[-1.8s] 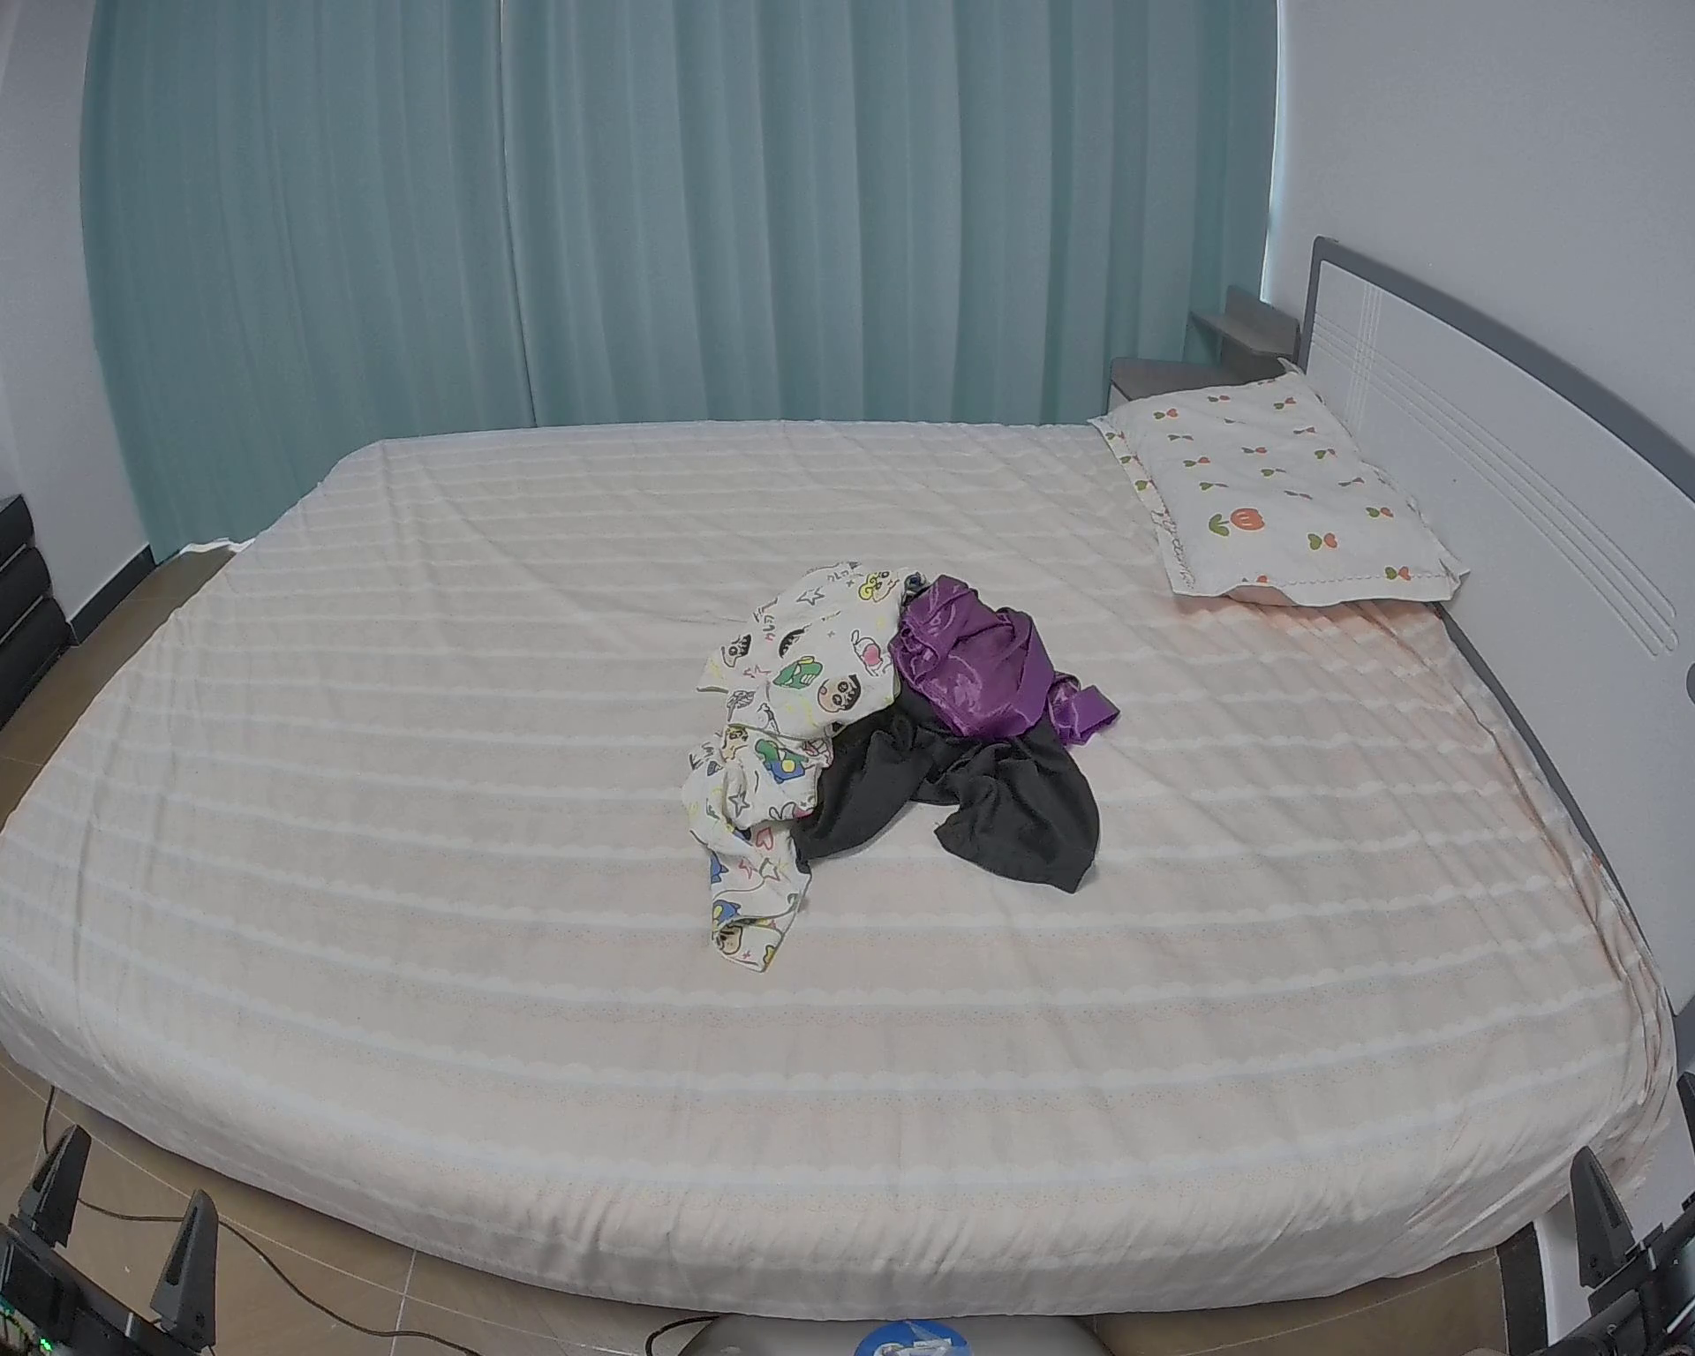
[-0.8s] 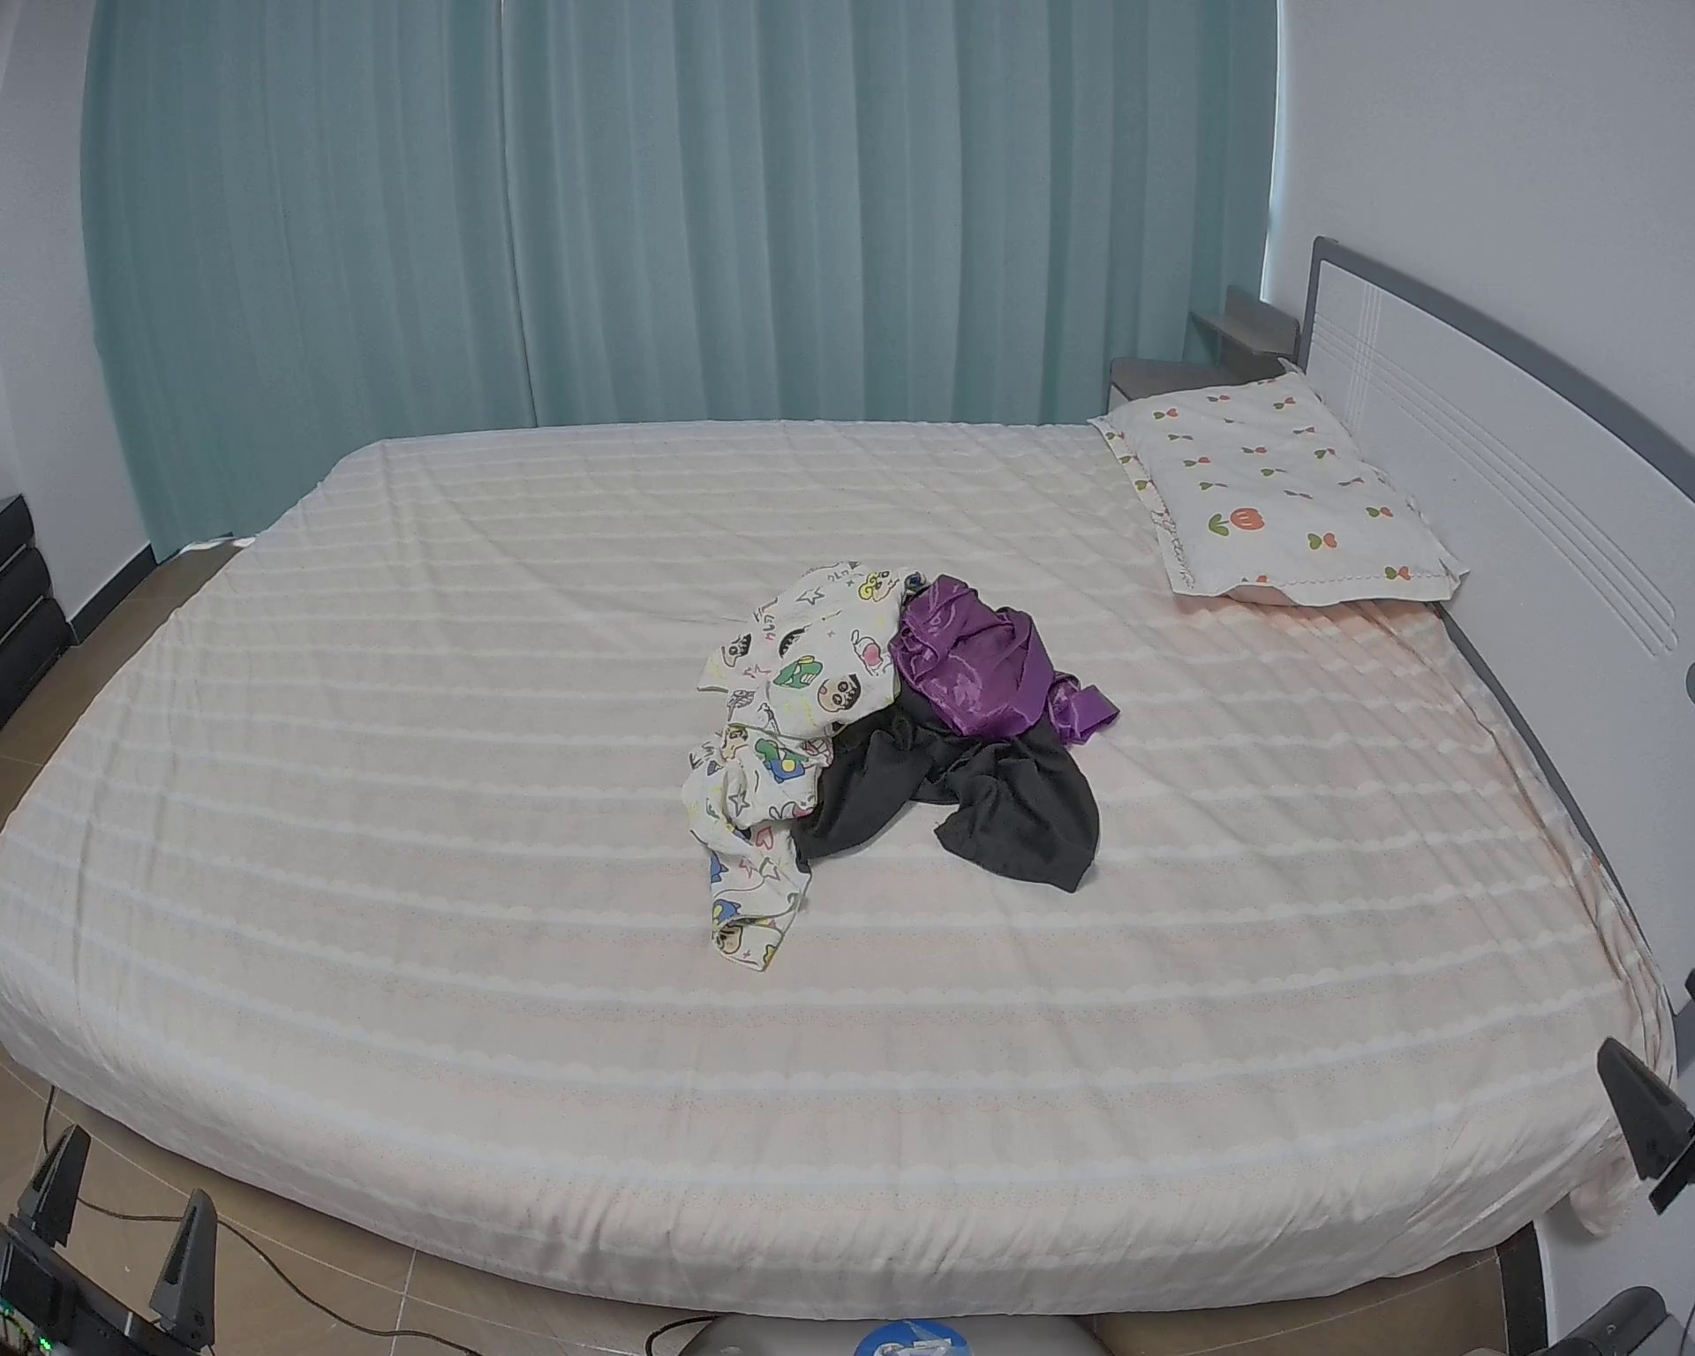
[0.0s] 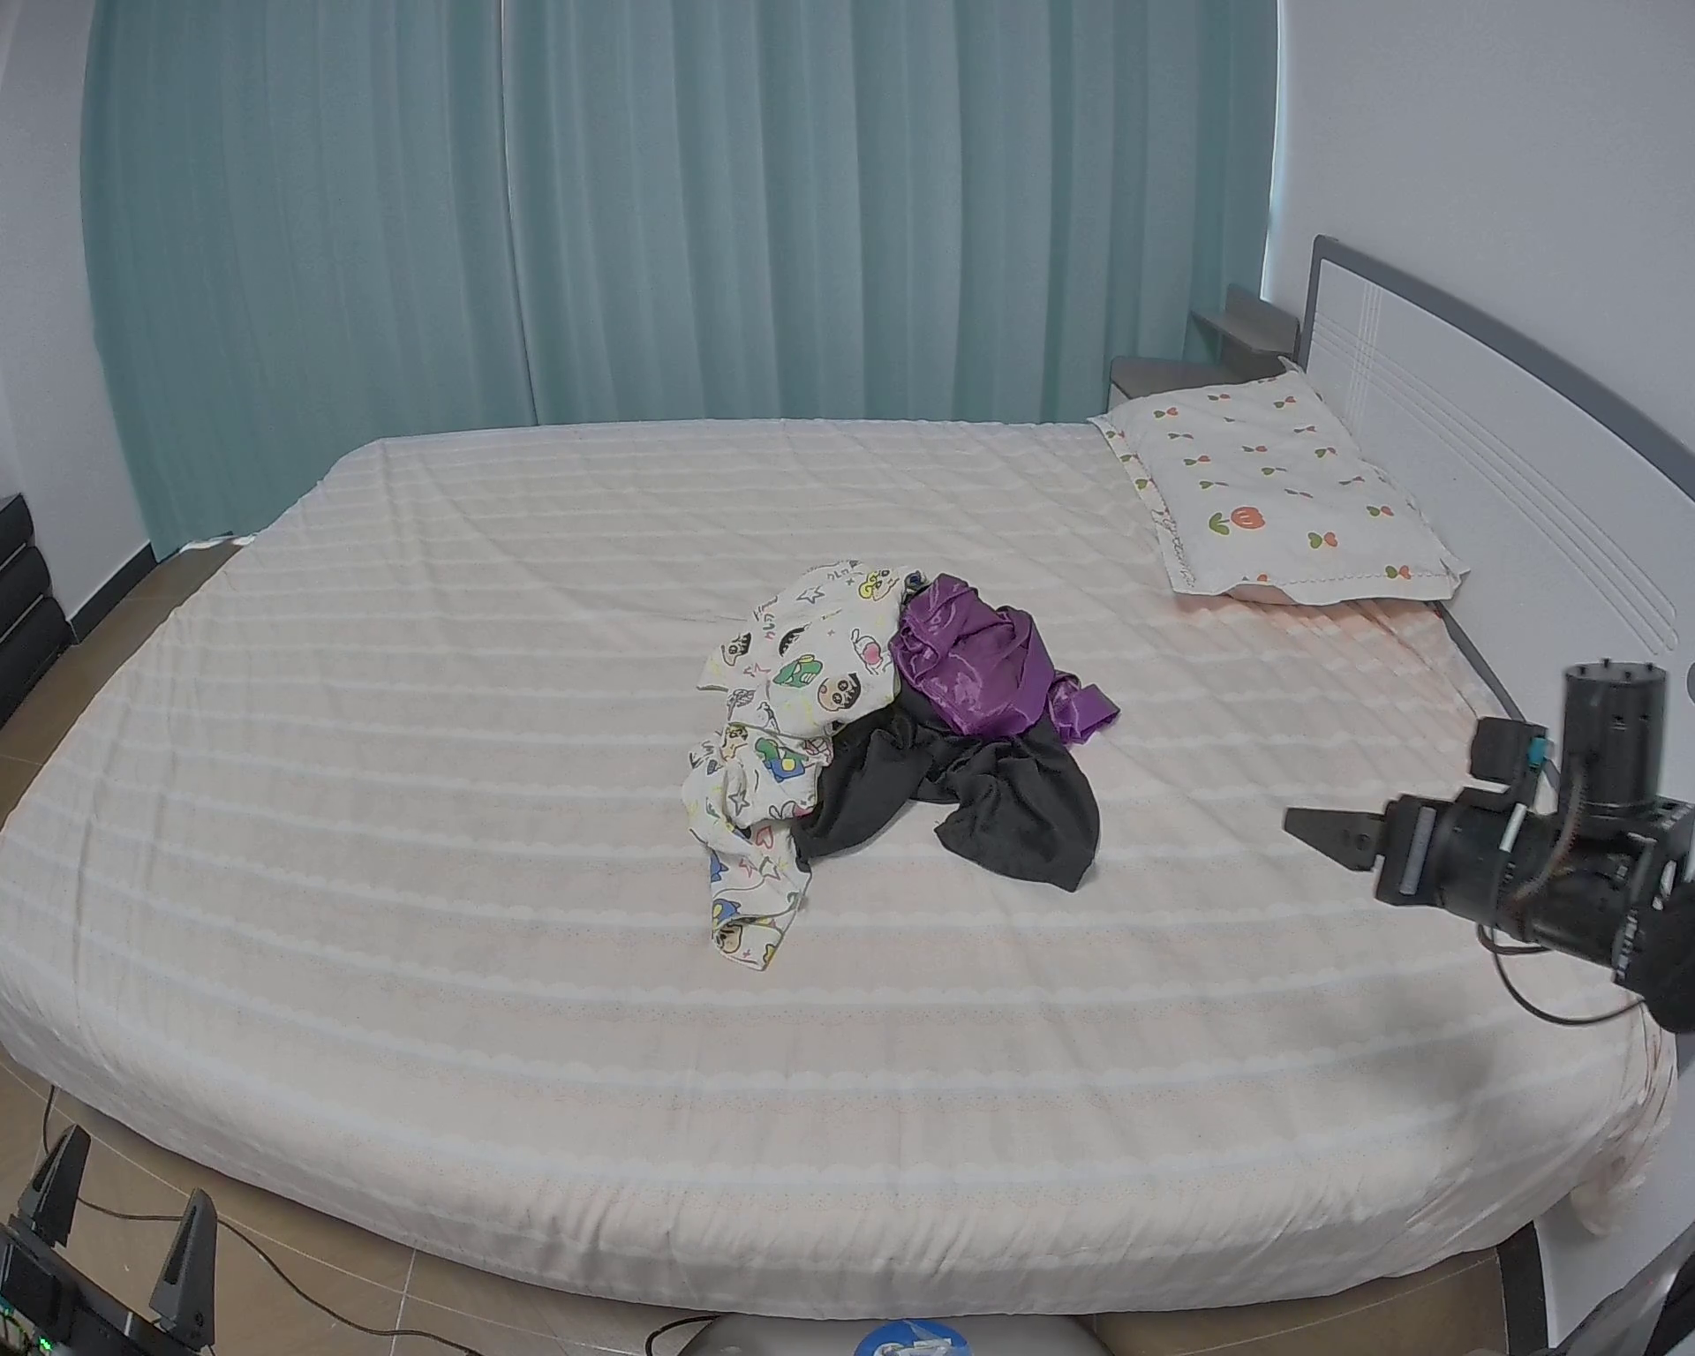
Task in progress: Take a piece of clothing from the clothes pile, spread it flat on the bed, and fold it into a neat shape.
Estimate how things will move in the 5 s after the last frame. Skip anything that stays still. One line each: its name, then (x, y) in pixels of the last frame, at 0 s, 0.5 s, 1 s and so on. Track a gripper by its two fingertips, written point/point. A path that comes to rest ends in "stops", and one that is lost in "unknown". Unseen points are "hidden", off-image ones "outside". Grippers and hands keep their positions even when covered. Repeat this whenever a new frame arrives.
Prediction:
black T-shirt: (948, 779) (948, 779) (948, 779) (948, 779) (949, 780) (961, 802) (1006, 845) (1059, 891) (1070, 905) (1066, 902) (1056, 888)
robot's left gripper: (83, 1131)/(202, 1194) (83, 1131)/(202, 1194) (83, 1131)/(201, 1194) (83, 1131)/(201, 1194) (83, 1131)/(200, 1193) (82, 1130)/(201, 1194) (78, 1125)/(197, 1190) (66, 980)/(173, 1050) (344, 907)/(480, 935) (683, 923)/(835, 927) (845, 973)/(976, 956)
robot's right gripper: (1273, 802)/(1374, 817) (1090, 753)/(1186, 790) (1036, 794)/(1128, 828) (1023, 818)/(1113, 850) (1059, 855)/(1065, 857) (1099, 921)/(1105, 923) (1209, 961)/(1216, 963) (1345, 958)/(1348, 961) (1353, 962)/(1356, 965) (1342, 929)/(1345, 934) (1298, 849)/(1299, 856)

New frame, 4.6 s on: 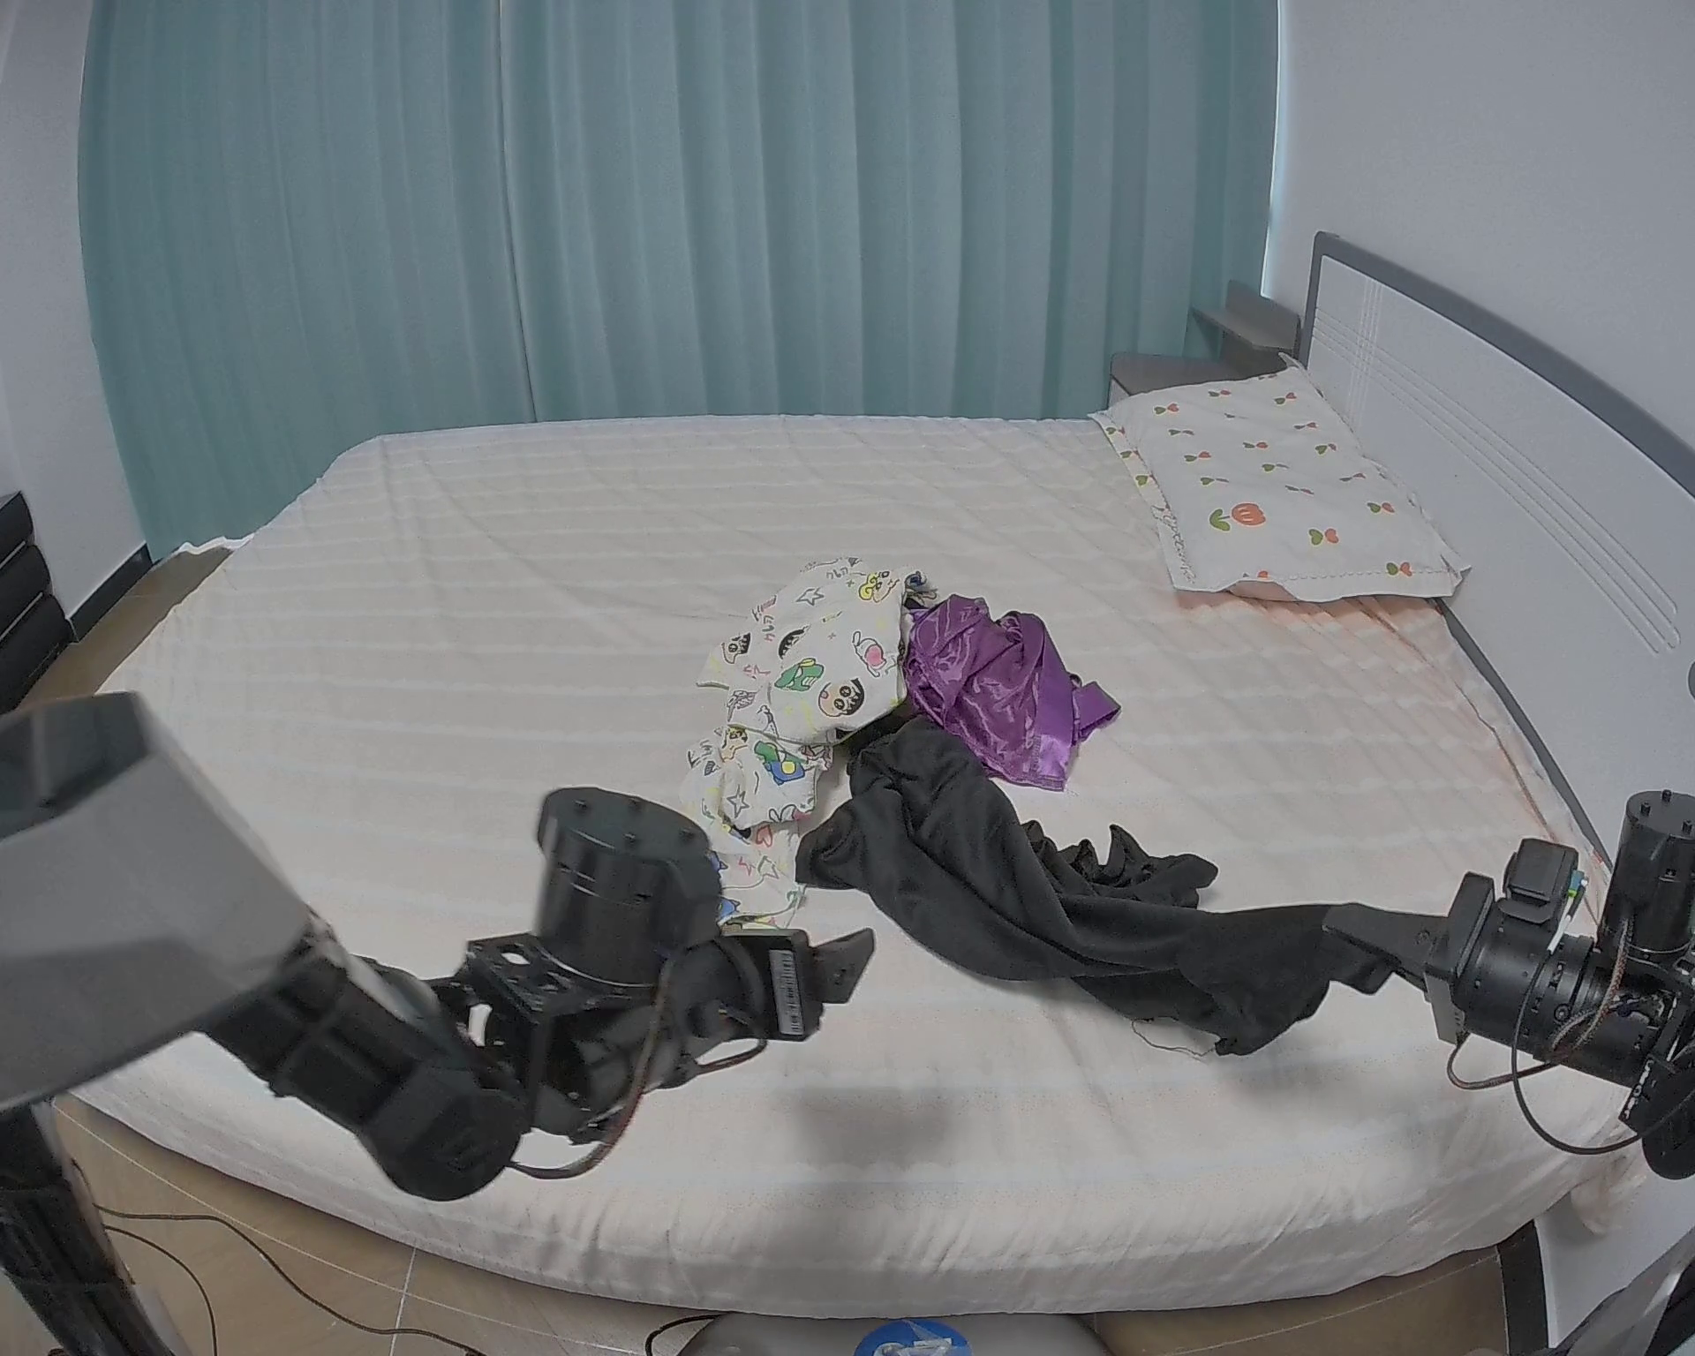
black T-shirt: (1065, 901) (1054, 885) (1054, 898) (1051, 921) (1052, 950) (1050, 965) (1006, 960) (979, 895) (958, 934) (944, 976) (943, 987)
robot's left gripper: (735, 945)/(882, 942) (853, 976)/(980, 954) (868, 965)/(980, 910) (886, 964)/(979, 888) (881, 970)/(959, 885) (902, 996)/(908, 991) (777, 881)/(781, 875) (674, 760)/(679, 753) (712, 850)/(717, 844) (727, 873)/(732, 867) (720, 889)/(725, 882)
robot's right gripper: (1330, 894)/(1333, 900) (1296, 846)/(1297, 852) (1223, 825)/(1223, 831) (1145, 873)/(1145, 876) (1152, 925)/(1151, 926) (1169, 920)/(1167, 921) (1174, 795)/(1176, 799) (1178, 553)/(1181, 560) (1132, 746)/(1136, 751) (1103, 805)/(1107, 810) (1103, 805)/(1107, 810)

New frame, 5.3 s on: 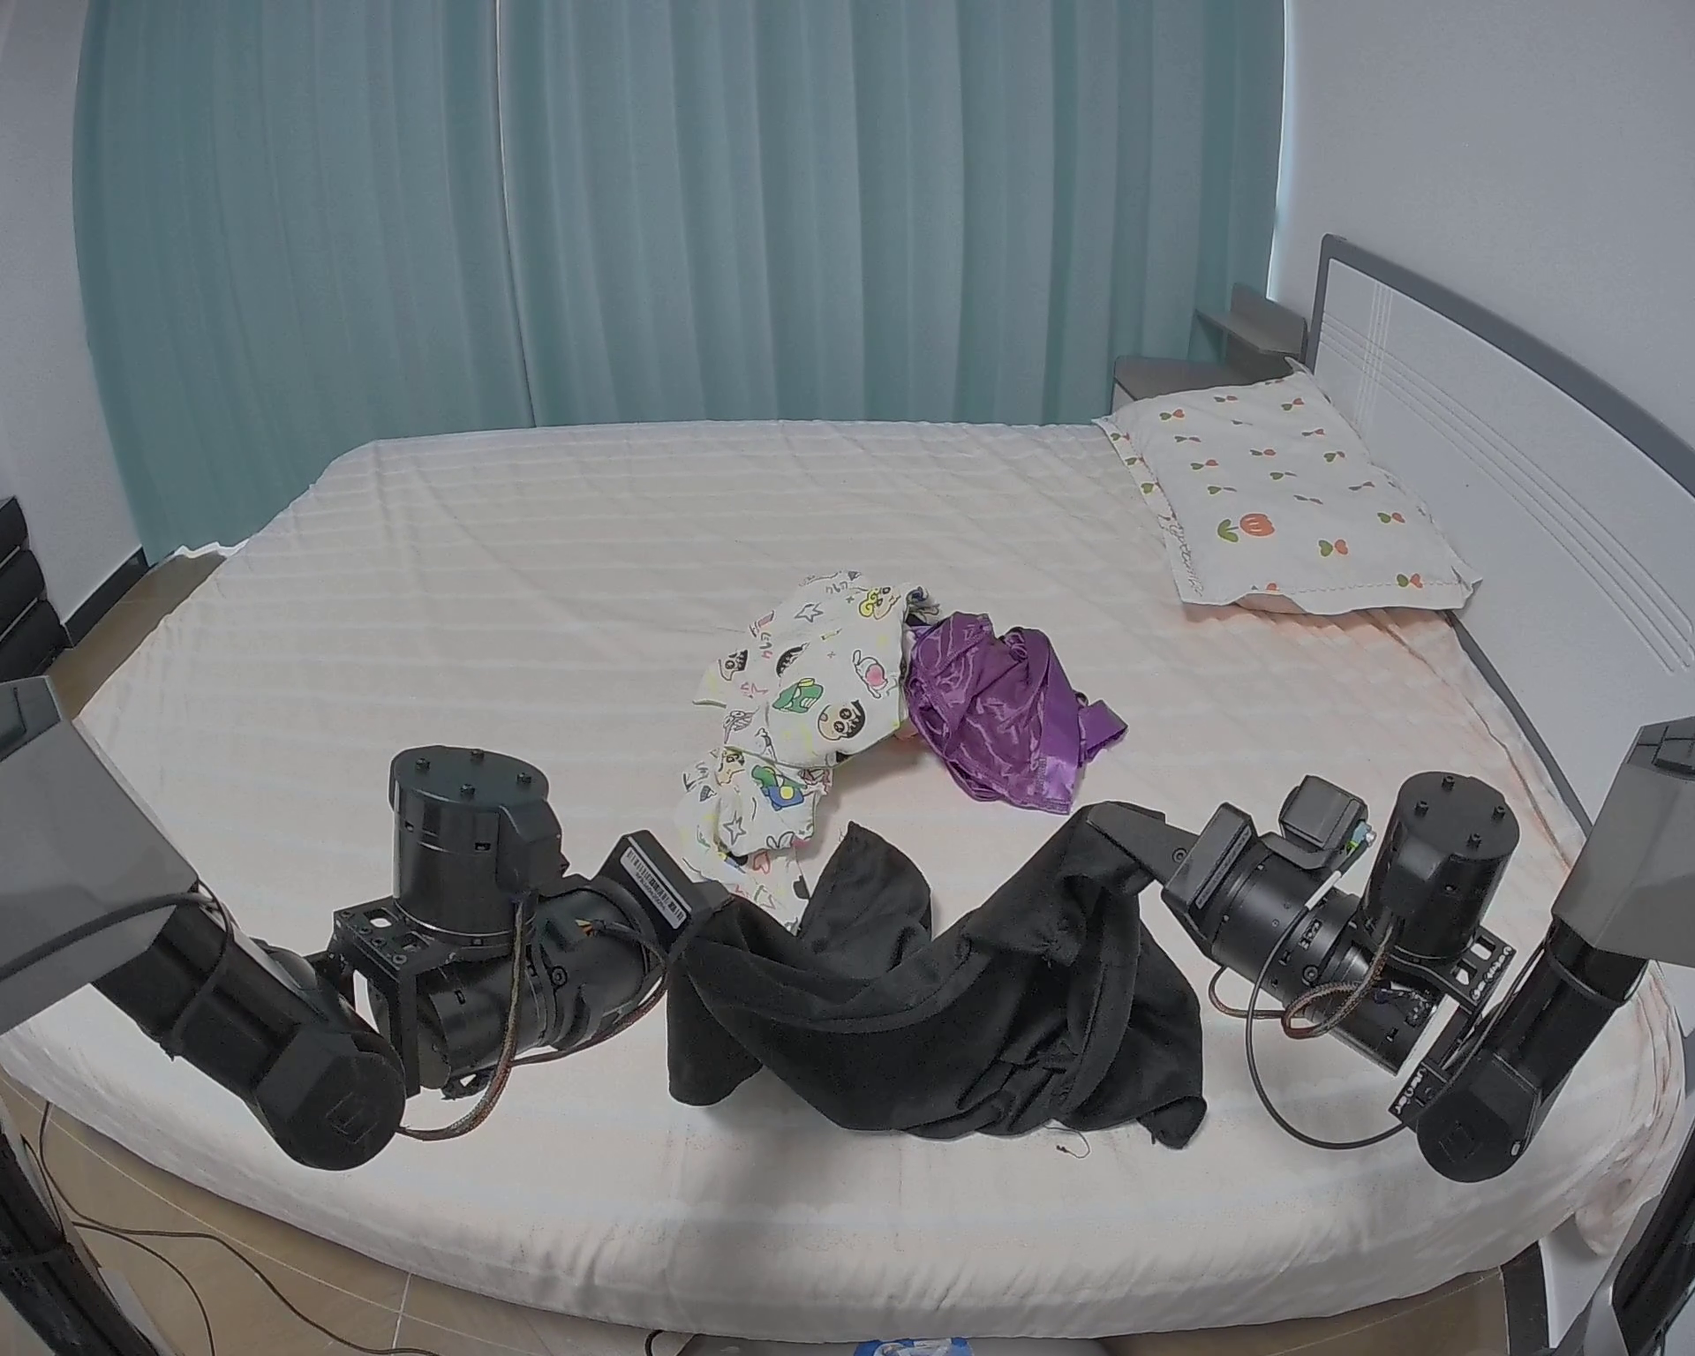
black T-shirt: (943, 1001) (956, 1004) (991, 998) (988, 988) (986, 977) (977, 966) (972, 958) (972, 948) (964, 939) (952, 924) (963, 904)
purple satin garment: (1006, 710) (1014, 712) (1083, 707) (1088, 695) (1093, 683) (1153, 679) (1231, 676) (1300, 671) (1365, 674) (1424, 674) (1447, 668)
robot's left gripper: (722, 904)/(727, 898) (712, 936)/(717, 930) (705, 952)/(710, 946) (698, 935)/(702, 928) (670, 921)/(675, 915) (643, 891)/(648, 884) (617, 859)/(622, 853) (599, 841)/(603, 834) (580, 820)/(584, 813) (567, 806)/(571, 799) (584, 835)/(588, 828)
robot's right gripper: (1105, 806)/(1108, 811) (1107, 802)/(1111, 807) (1108, 801)/(1112, 806) (1109, 800)/(1112, 805) (1111, 795)/(1114, 801) (1113, 780)/(1117, 785) (1101, 742)/(1105, 747) (1096, 707)/(1099, 712) (1098, 699)/(1102, 704) (1133, 656)/(1136, 662) (1192, 697)/(1194, 702)

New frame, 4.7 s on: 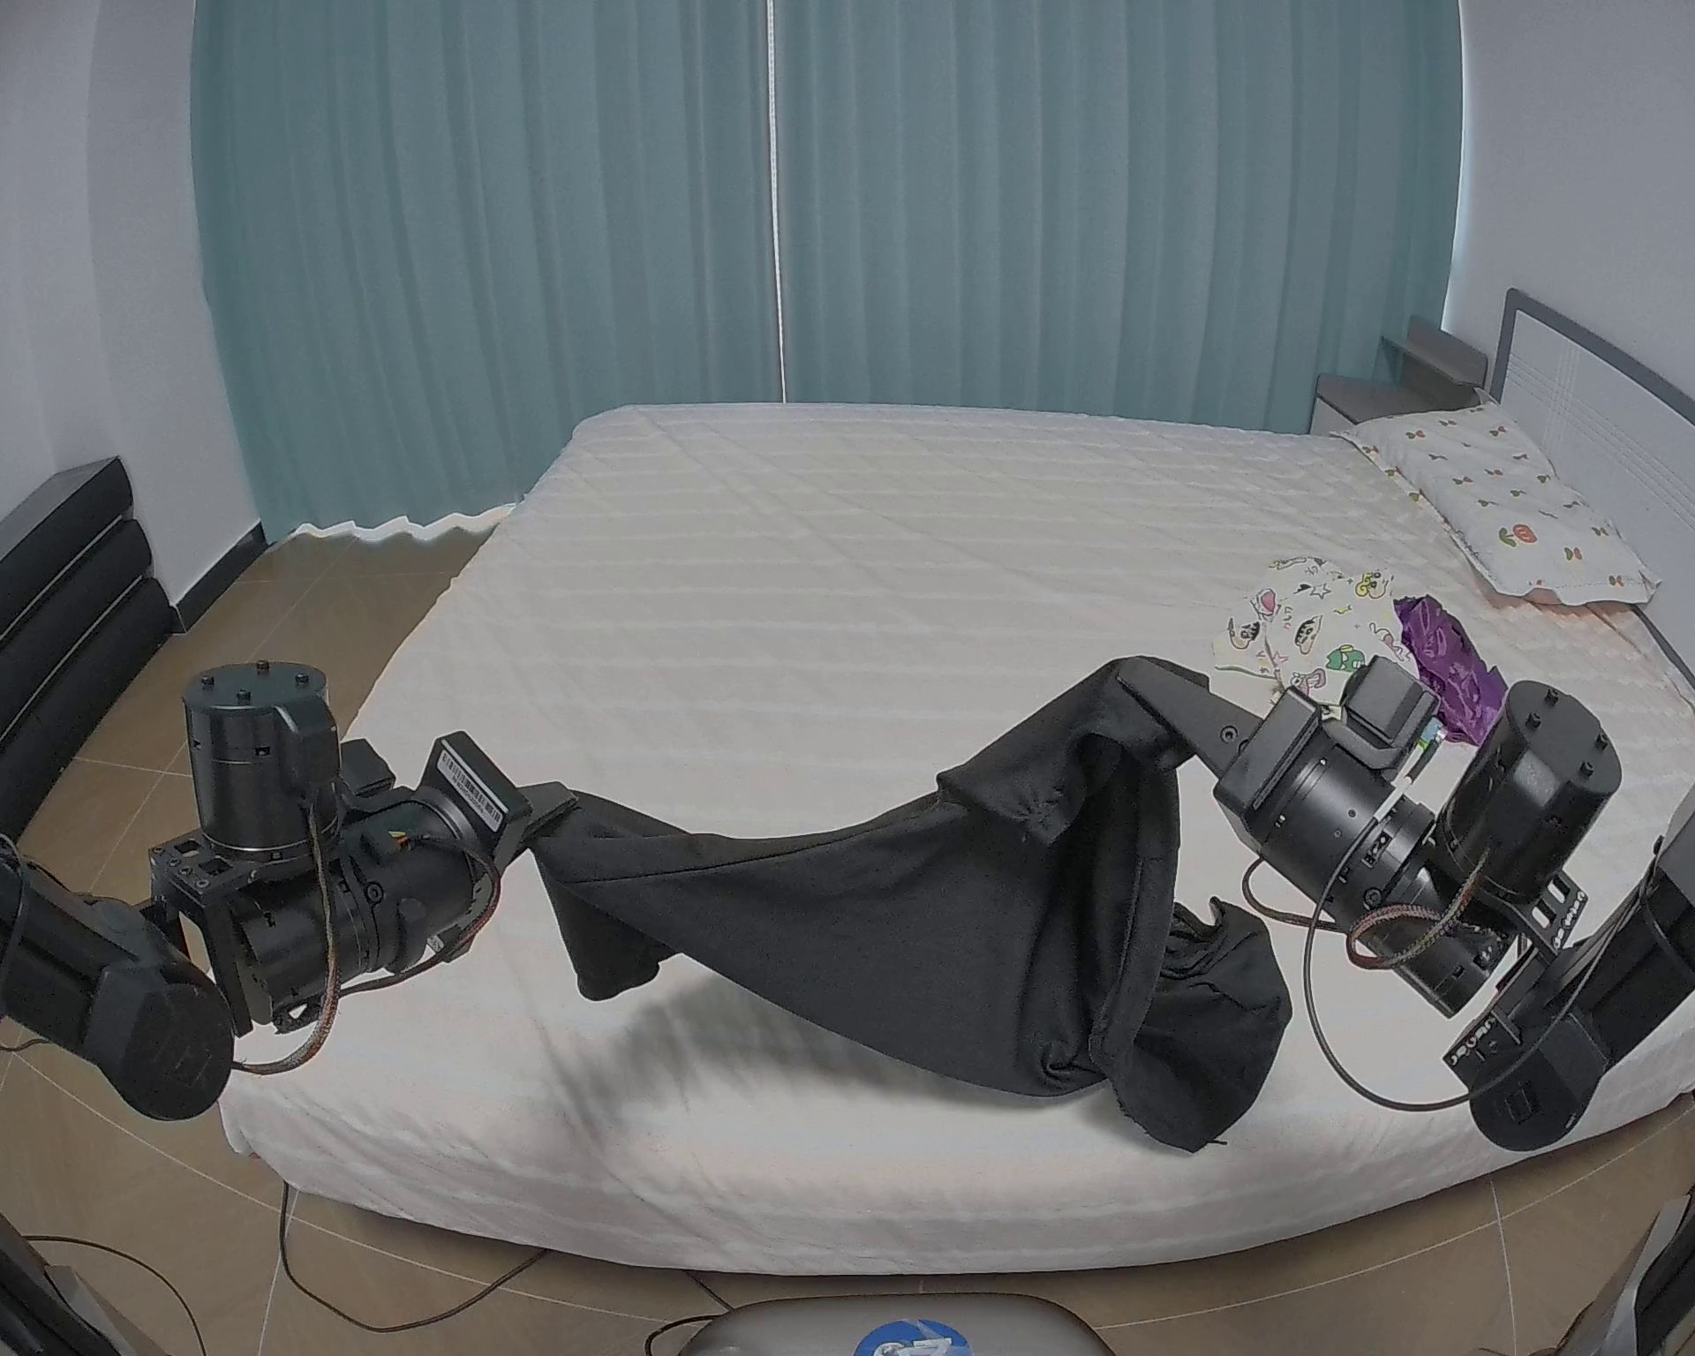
black T-shirt: (948, 916) (973, 896) (1008, 802) (992, 788) (949, 875) (937, 932) (933, 977) (930, 1022) stops
purple satin garment: (1446, 673) (1448, 665) (1449, 662) (1449, 662) hidden hidden hidden (1480, 697) stops
robot's left gripper: (564, 802)/(568, 795) (584, 845)/(589, 837) (521, 758)/(525, 749) (555, 619)/(559, 610) (663, 687)/(668, 680) (706, 730)/(712, 721) (601, 736)/(670, 647) (592, 834)/(663, 750) (631, 873)/(705, 792) (659, 903)/(738, 827) (677, 864)/(682, 860)
robot's right gripper: (1143, 667)/(1146, 673) (1248, 684)/(1249, 689) (1533, 342)/(1527, 354) (1400, 276)/(1401, 285) (1246, 422)/(1250, 428) (1181, 584)/(1194, 596) (1170, 636)/(1234, 701) (1195, 714)/(1259, 781) (1231, 794)/(1268, 884) (1208, 826)/(1245, 914) (1211, 832)/(1248, 919)

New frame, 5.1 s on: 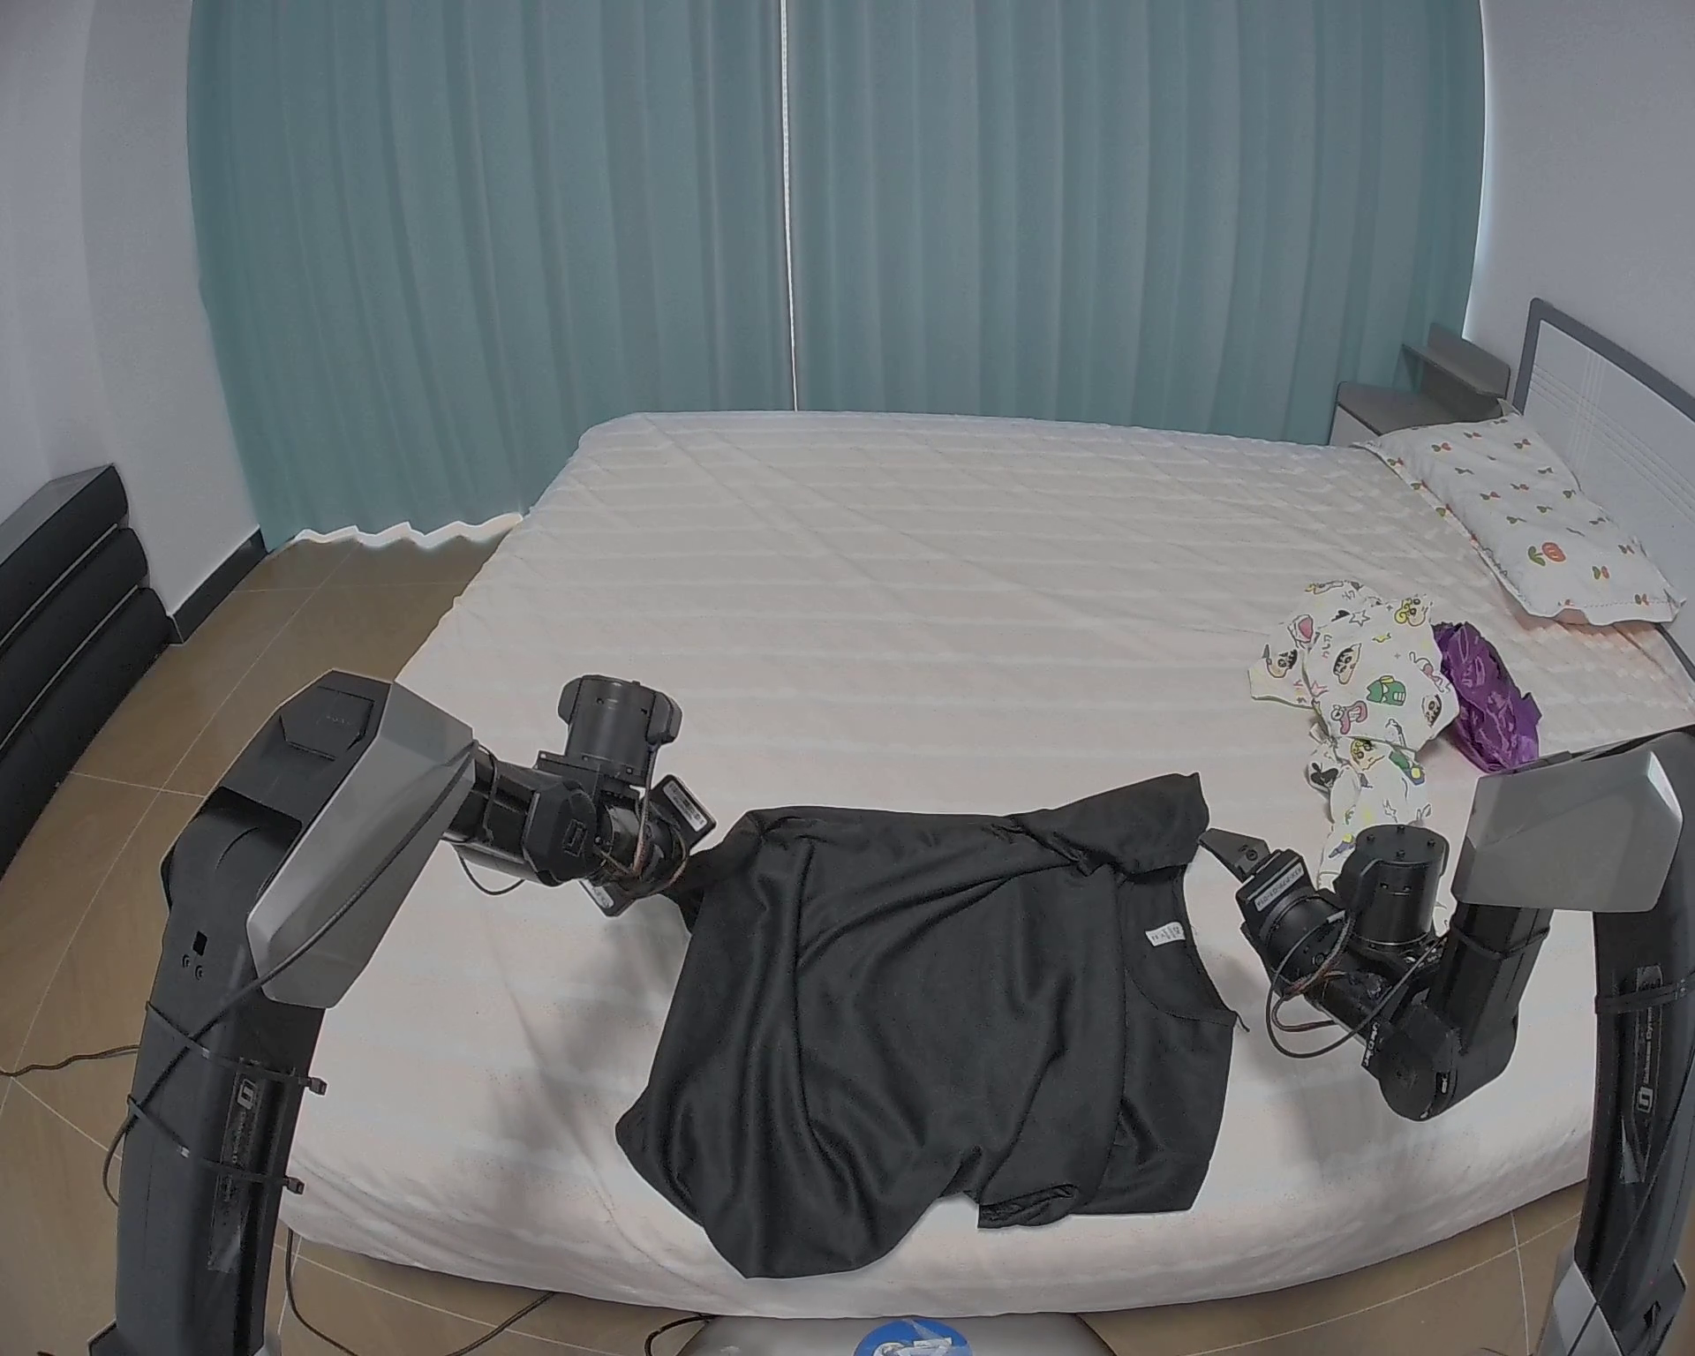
black T-shirt: (930, 1022) (930, 1020) (930, 1017) (928, 1013) (919, 1000) (897, 976) (893, 983) (893, 983) (894, 982) stops
robot's left gripper: (667, 838)/(671, 834) (615, 808)/(631, 785) (644, 914)/(722, 836) (684, 880)/(712, 854) (623, 738)/(626, 733) (565, 727)/(569, 720) (550, 806)/(598, 717) (558, 826)/(597, 727) (553, 823)/(592, 723) (551, 854)/(599, 757) (602, 999)/(691, 917)
robot's right gripper: (1211, 831)/(1248, 918) (1209, 839)/(1247, 924) (1200, 851)/(1240, 936) (1189, 856)/(1229, 939) (1188, 855)/(1228, 938) (1186, 862)/(1227, 944) (1182, 903)/(1243, 968) (1155, 982)/(1231, 1031) (1178, 1031)/(1200, 1043) (1250, 1039)/(1255, 1041) (1288, 1001)/(1292, 1003)

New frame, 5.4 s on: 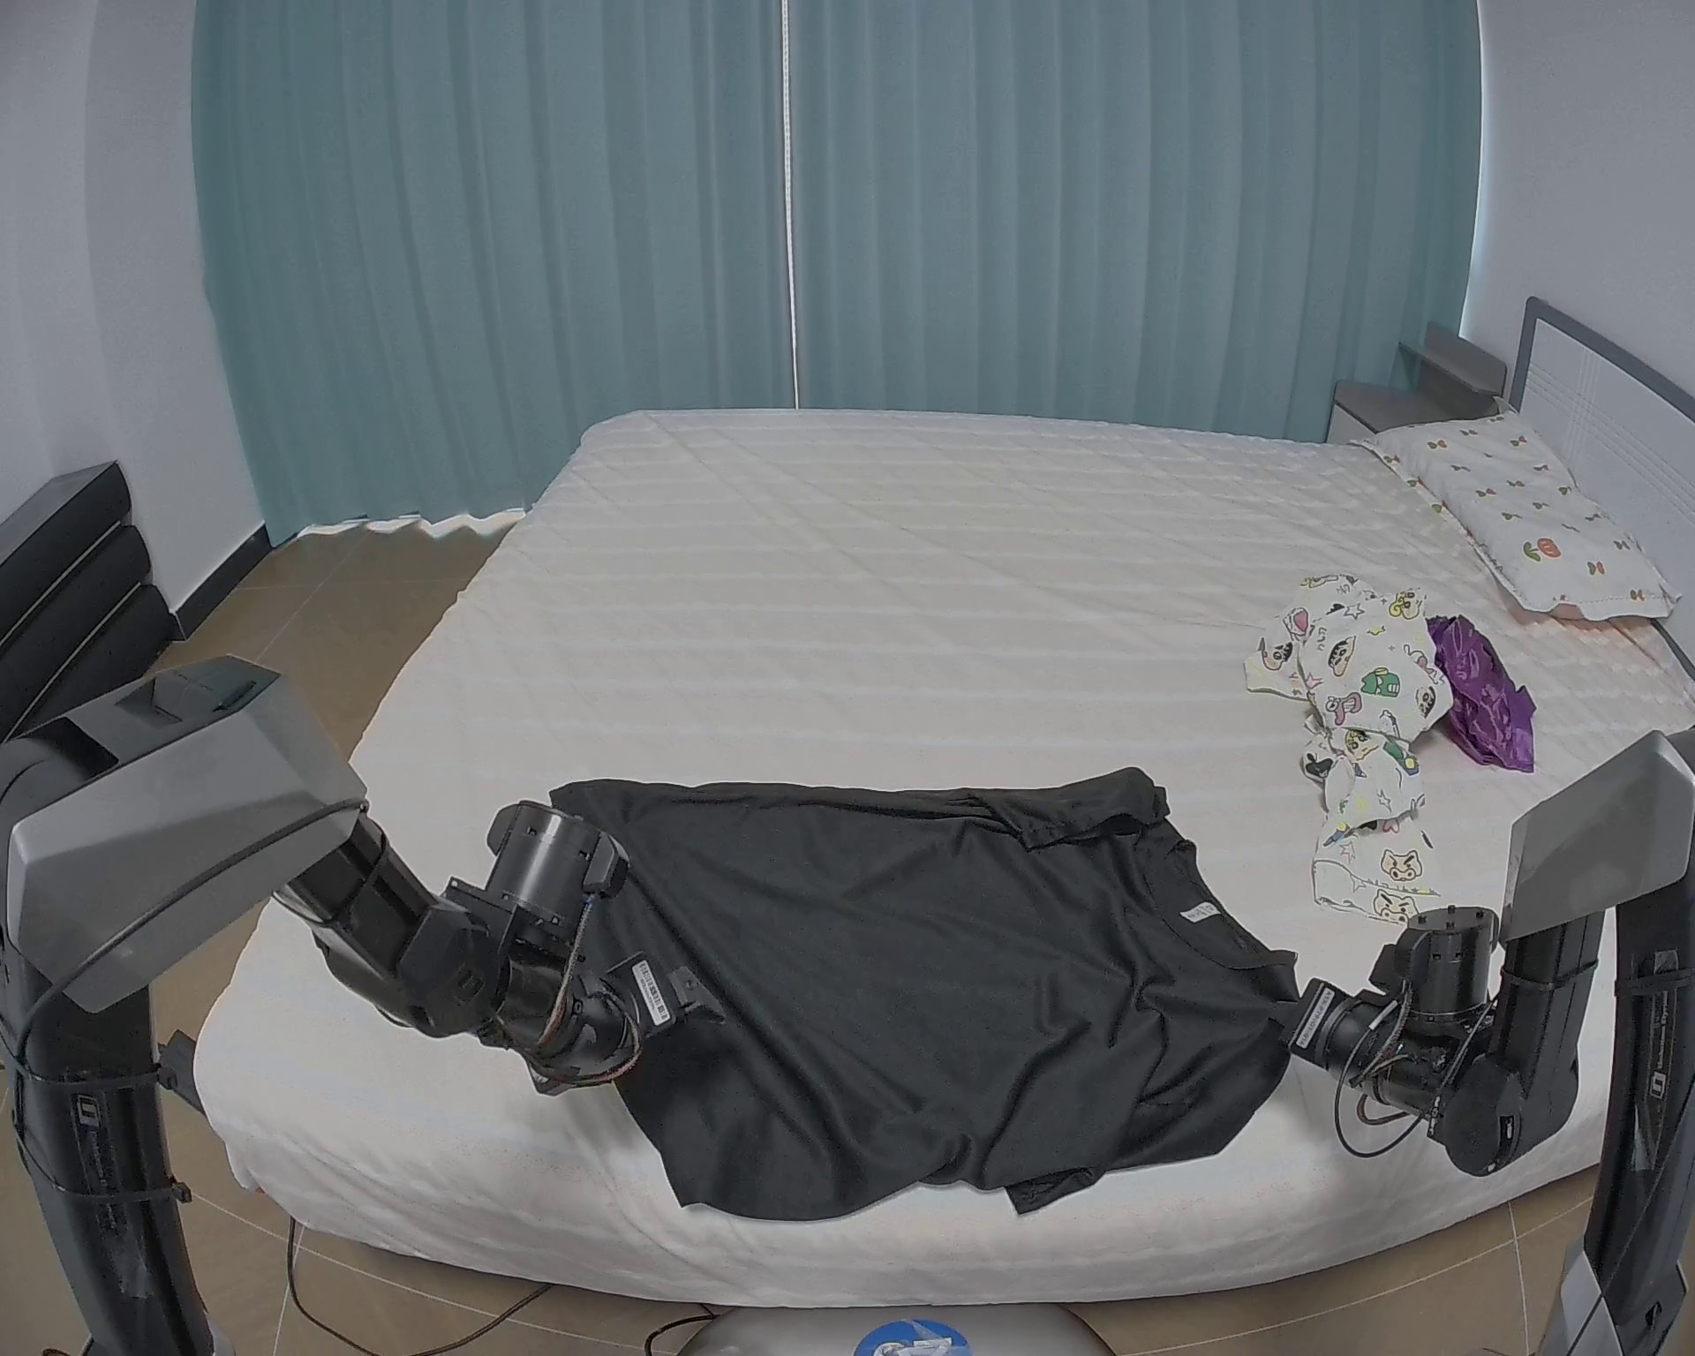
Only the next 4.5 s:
black T-shirt: (911, 977) (911, 979) (906, 980) (897, 977) (887, 958) (895, 933) stops
robot's left gripper: (607, 1071)/(715, 1016) (597, 1096)/(716, 1072) (655, 1090)/(686, 1085) (555, 1061)/(563, 1060) (522, 1020)/(529, 1016) (548, 930)/(553, 925) stops
robot's right gripper: (1279, 1005)/(1283, 1008) (1271, 1013)/(1275, 1015) (1269, 1013)/(1273, 1016) (1275, 995)/(1280, 997) (1267, 968)/(1271, 971) (1234, 874)/(1238, 876) (1182, 859)/(1235, 890) (1170, 923)/(1246, 962) (1091, 1022)/(1176, 1049) (1114, 1048)/(1137, 1055)

